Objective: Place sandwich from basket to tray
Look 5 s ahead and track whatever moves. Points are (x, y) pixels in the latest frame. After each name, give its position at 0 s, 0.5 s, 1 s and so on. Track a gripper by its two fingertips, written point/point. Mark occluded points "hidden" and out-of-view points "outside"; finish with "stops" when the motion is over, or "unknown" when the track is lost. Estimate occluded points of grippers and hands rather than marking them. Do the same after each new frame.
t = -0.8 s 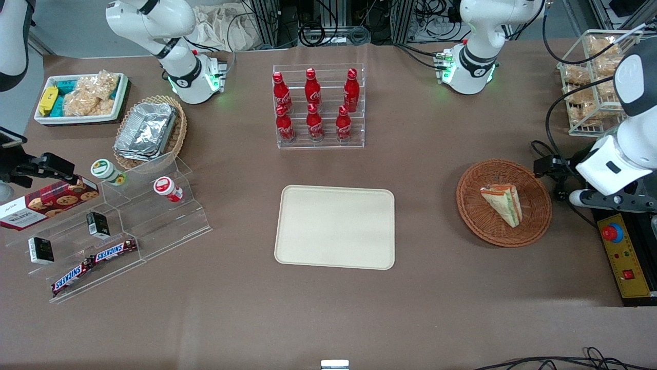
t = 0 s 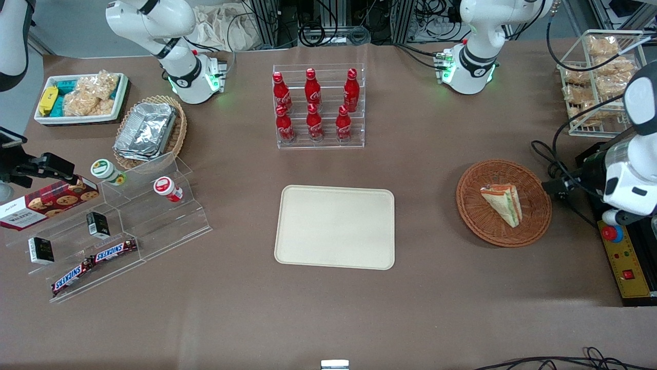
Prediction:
wrapped triangular sandwich: (503, 202) (503, 202) (503, 202) (504, 205) (503, 207) (499, 210) (451, 209) hidden hidden (365, 229) (365, 229)
gripper: (546, 191)/(580, 178) (523, 216)/(538, 192) (504, 208)/(518, 186) (501, 213)/(512, 194) (509, 212)/(513, 204) (518, 212)/(523, 208) (441, 199)/(447, 197) (390, 197)/(396, 196) (375, 216)/(381, 215) (364, 225)/(374, 223) (356, 229)/(383, 223)

